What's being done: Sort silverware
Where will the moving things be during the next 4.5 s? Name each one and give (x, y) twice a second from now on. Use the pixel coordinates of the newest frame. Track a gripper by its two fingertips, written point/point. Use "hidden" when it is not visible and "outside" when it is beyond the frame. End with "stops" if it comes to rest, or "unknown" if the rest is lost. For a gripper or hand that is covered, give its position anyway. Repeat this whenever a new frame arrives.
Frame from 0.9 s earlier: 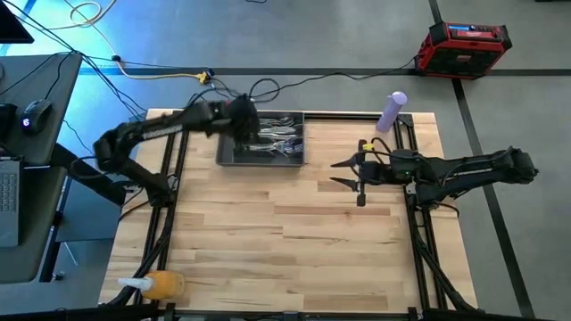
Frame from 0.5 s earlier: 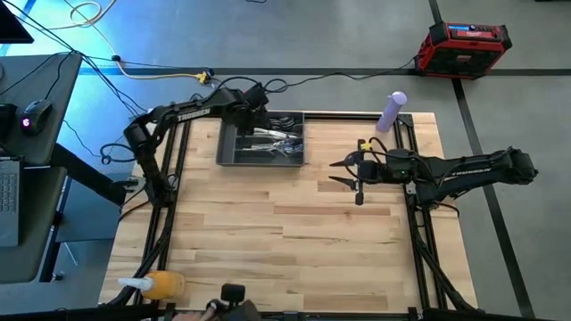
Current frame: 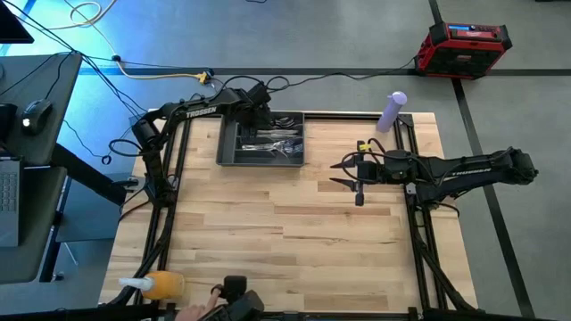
robot's left gripper: (254, 121)/(254, 129) (253, 122)/(255, 133) (235, 145)/(236, 155) (236, 158)/(237, 167) (236, 160)/(237, 170) (220, 160)/(220, 170) (221, 164)/(221, 174) (223, 170)/(222, 181) (223, 174)/(222, 187) (223, 174)/(222, 187)
robot's right gripper: (331, 178)/(331, 169) (347, 177)/(347, 168) (360, 176)/(360, 170) (358, 160)/(360, 155) (357, 163)/(359, 158) (363, 163)/(364, 158) (363, 155)/(366, 149) (366, 150)/(369, 144) stops

